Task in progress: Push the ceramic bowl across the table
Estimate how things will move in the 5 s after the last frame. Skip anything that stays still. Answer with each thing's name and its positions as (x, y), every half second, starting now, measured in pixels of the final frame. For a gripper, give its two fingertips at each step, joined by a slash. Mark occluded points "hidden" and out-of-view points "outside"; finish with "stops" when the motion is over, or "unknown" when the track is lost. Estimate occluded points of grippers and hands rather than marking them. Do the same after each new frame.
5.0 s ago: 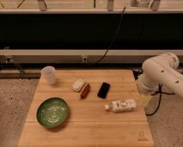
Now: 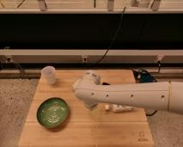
robot's right gripper: (96, 119)/(86, 101) (95, 120)/(85, 102) (94, 121)/(83, 103) (94, 121)/(83, 104) (93, 122)/(82, 105) (93, 123)/(82, 105) (92, 124)/(81, 106) (89, 124)/(78, 107) (87, 125)/(75, 109) (84, 127)/(72, 110) (79, 127)/(67, 112)

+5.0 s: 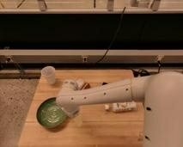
robot's right gripper: (79, 127)/(67, 112) (74, 128)/(61, 113) (71, 128)/(58, 114) (71, 130)/(58, 115) (71, 131)/(57, 117) (69, 132)/(55, 118) (70, 133)/(55, 119) (69, 133)/(55, 120) (69, 134)/(54, 120) stops

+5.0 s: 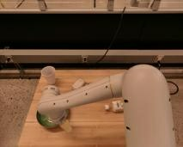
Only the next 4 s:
robot's right gripper: (69, 134)/(54, 121) (69, 135)/(54, 121) (69, 135)/(54, 122) (69, 135)/(54, 122) (69, 136)/(53, 122) (68, 136)/(53, 123) (68, 136)/(53, 123) (68, 136)/(53, 123) (67, 136)/(54, 125)

